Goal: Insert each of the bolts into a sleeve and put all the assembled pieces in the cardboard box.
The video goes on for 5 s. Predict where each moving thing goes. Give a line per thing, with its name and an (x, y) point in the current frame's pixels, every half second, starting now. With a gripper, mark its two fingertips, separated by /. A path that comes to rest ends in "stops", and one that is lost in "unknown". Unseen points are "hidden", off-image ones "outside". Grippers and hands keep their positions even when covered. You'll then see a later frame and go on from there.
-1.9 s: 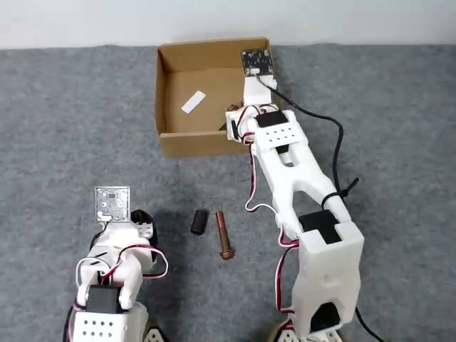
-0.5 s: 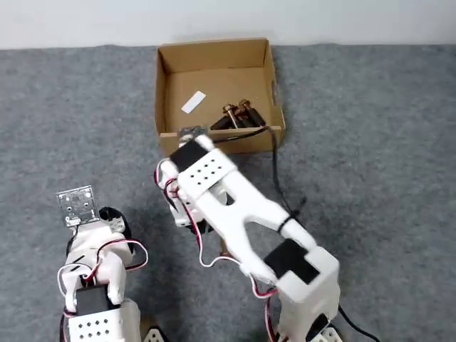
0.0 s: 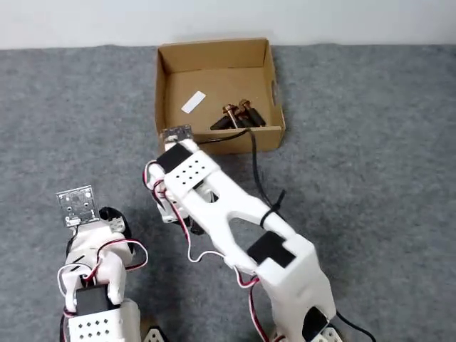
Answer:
black sleeve: (199, 222) (198, 222) (197, 210) (226, 186) (243, 171) hidden hidden hidden hidden hidden hidden
copper bolt: hidden (224, 236) (224, 236) (224, 236) (224, 236) (224, 236) (224, 237) (223, 237) (219, 230) (201, 202) (155, 189)
left gripper: (104, 209)/(110, 209) (104, 209)/(110, 209) (104, 209)/(110, 209) (115, 205)/(121, 205) (133, 200)/(140, 200) (161, 202)/(171, 203) (186, 217)/(199, 218) (211, 232)/(227, 234) (213, 230)/(225, 230) (196, 208)/(209, 205) (157, 197)/(163, 186)
right gripper: (185, 227)/(207, 224) (190, 227)/(205, 226) (190, 217)/(204, 214) (218, 189)/(234, 189) (268, 181)/(283, 184) (320, 197)/(334, 204) (332, 208)/(345, 216) (343, 218)/(356, 227) stops

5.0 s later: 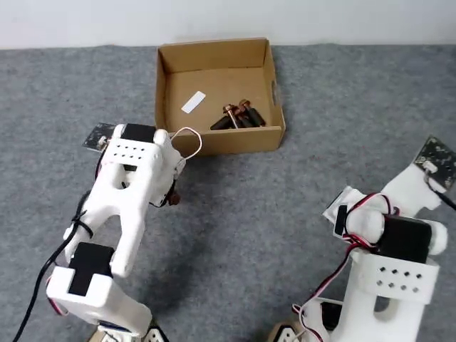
black sleeve: hidden hidden hidden hidden hidden hidden hidden hidden hidden (349, 227) (336, 222)
copper bolt: (155, 189) (153, 191) (164, 199) (164, 199) (164, 199) (164, 199) (164, 199) hidden hidden (188, 213) (182, 211)
left gripper: (157, 197)/(163, 186) (157, 199)/(162, 187) (160, 209)/(177, 182) (146, 211)/(169, 220) (153, 187)/(159, 208) (165, 189)/(168, 209) (171, 195)/(172, 211) (183, 186)/(183, 200) (198, 185)/(199, 197) (199, 192)/(209, 199) (176, 197)/(191, 199)
right gripper: (346, 220)/(358, 229) (346, 220)/(358, 229) (346, 220)/(358, 229) (343, 222)/(356, 232) (343, 222)/(356, 232) (343, 222)/(356, 232) (343, 222)/(356, 232) (343, 222)/(356, 232) (341, 215)/(356, 224) (338, 222)/(356, 228) (326, 219)/(343, 223)

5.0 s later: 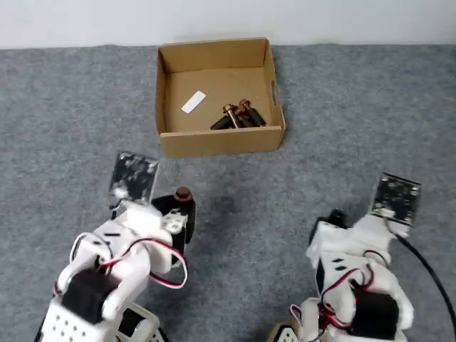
black sleeve: (336, 222) (270, 212) (253, 215) (237, 219) (220, 222) (222, 219) (220, 221) (218, 224) (216, 225) (216, 226) (251, 205)
copper bolt: (182, 211) (185, 192) (190, 193) (196, 193) (202, 193) (203, 197) (213, 212) (214, 219) (214, 223) (216, 227) (250, 205)
left gripper: (176, 197)/(191, 199) (171, 179)/(187, 182) (176, 179)/(193, 182) (180, 179)/(198, 182) (185, 179)/(203, 182) (186, 184)/(203, 187) (199, 198)/(216, 202) (201, 203)/(221, 212) (197, 204)/(219, 215) (190, 200)/(209, 209) (143, 197)/(152, 199)
right gripper: (326, 219)/(343, 223) (261, 211)/(279, 209) (244, 215)/(261, 210) (227, 219)/(243, 211) (210, 224)/(225, 212) (212, 220)/(228, 209) (211, 222)/(227, 210) (209, 224)/(225, 213) (208, 225)/(224, 214) (207, 226)/(224, 214) (242, 201)/(260, 195)

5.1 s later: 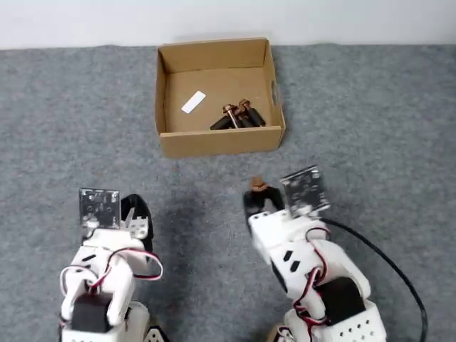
black sleeve: (259, 200) (268, 172) (256, 93) hidden hidden hidden hidden (251, 123) stops
copper bolt: (259, 199) (268, 171) (256, 93) (244, 107) hidden hidden (248, 120) stops
left gripper: (131, 196)/(138, 197) (135, 219)/(141, 220) (136, 228)/(142, 229) stops
right gripper: (250, 195)/(269, 190) (257, 168)/(276, 165) (246, 92)/(264, 89) (237, 113)/(252, 106) (236, 115)/(254, 109) (237, 115)/(256, 108) (249, 120)/(269, 116) (274, 138)/(294, 135) (279, 185)/(294, 185) (294, 209)/(304, 208) (298, 225)/(306, 225)

